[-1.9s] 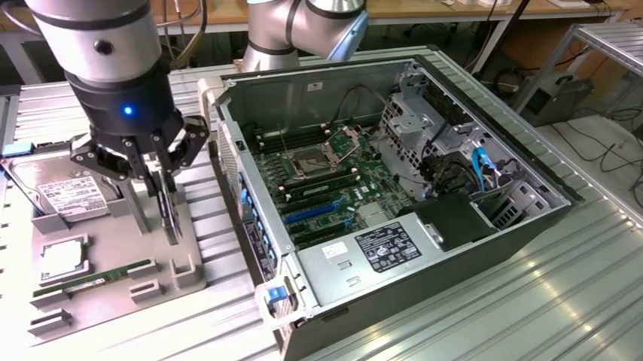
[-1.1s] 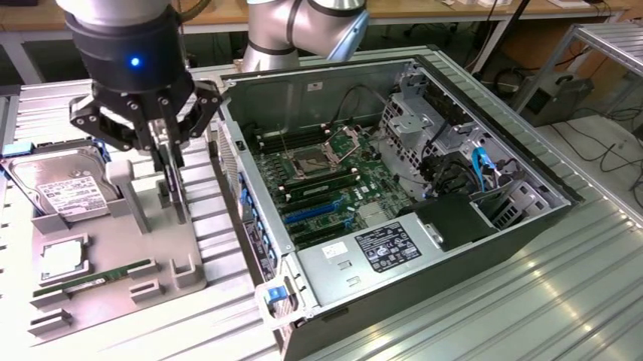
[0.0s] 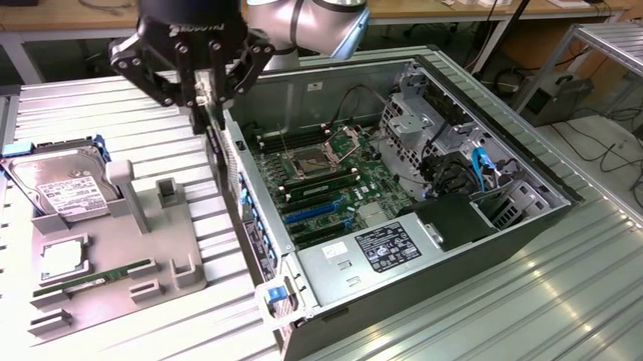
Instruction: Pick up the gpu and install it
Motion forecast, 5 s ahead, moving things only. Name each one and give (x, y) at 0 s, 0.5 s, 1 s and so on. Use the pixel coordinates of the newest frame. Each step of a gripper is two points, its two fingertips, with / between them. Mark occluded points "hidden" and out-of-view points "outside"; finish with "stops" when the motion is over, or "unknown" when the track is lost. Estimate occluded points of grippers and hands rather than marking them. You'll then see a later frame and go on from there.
graphics card: (213, 143) (232, 134) (256, 127) (280, 122) (298, 123) (315, 123) (329, 124) (338, 126) stops
gripper: (280, 118)/(267, 120) (302, 107)/(288, 108) (326, 103)/(313, 104) (344, 102)/(331, 103) (364, 107)/(352, 108) (381, 110)/(369, 111) (396, 114)/(385, 115) (398, 118)/(387, 119) stops

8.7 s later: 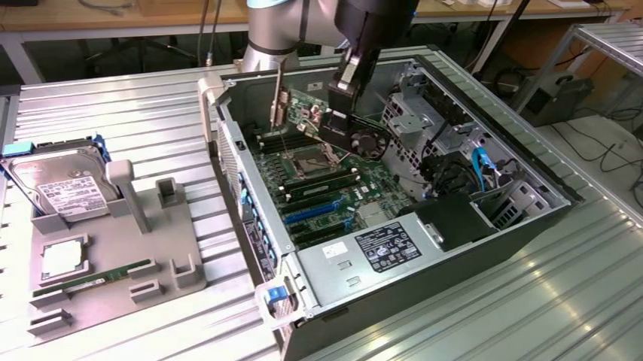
graphics card: (330, 123) (329, 126) (328, 129) (328, 132) (328, 136) (328, 139) (328, 141) (328, 145) (328, 151) (328, 158) (326, 164)
gripper: (396, 121)/(392, 128) (395, 122)/(392, 129) (393, 124)/(393, 131) (392, 126)/(393, 134) (392, 128)/(393, 135) (391, 129)/(394, 137) (390, 131)/(394, 139) (389, 134)/(394, 142) (388, 139)/(392, 147) (387, 146)/(391, 154) (384, 152)/(389, 160)

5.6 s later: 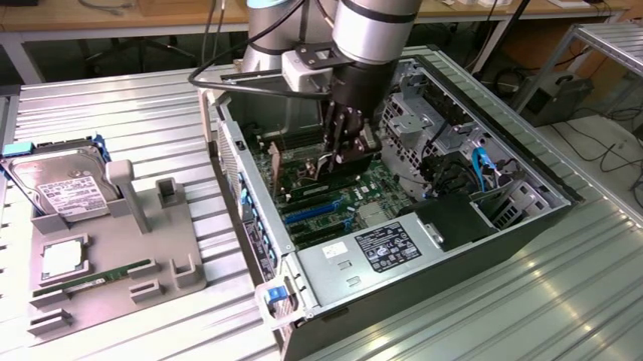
graphics card: (323, 171) (322, 177) (320, 182) (320, 185) (319, 186) (318, 188) (316, 191) (314, 193) (313, 196) stops
gripper: (381, 159)/(385, 167) (379, 167)/(384, 175) (375, 172)/(380, 180) (375, 174)/(379, 182) (374, 175)/(379, 183) (373, 179)/(377, 187) (371, 183)/(375, 190) (369, 184)/(373, 192) (369, 185)/(373, 193) stops

